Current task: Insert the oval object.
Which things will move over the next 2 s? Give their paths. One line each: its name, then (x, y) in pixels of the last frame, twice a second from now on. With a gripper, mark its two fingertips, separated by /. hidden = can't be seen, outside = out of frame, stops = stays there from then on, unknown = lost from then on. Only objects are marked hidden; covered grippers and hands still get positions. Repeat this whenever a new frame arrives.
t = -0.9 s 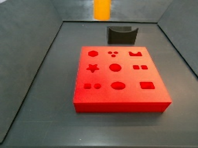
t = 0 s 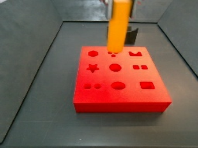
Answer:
orange oval peg: (118, 25) (132, 46) (128, 64) (125, 68) (122, 71)
robot gripper: (110, 19)/(131, 18) (124, 43)/(145, 40) (120, 63)/(140, 59) (118, 67)/(136, 63) (115, 70)/(133, 67)

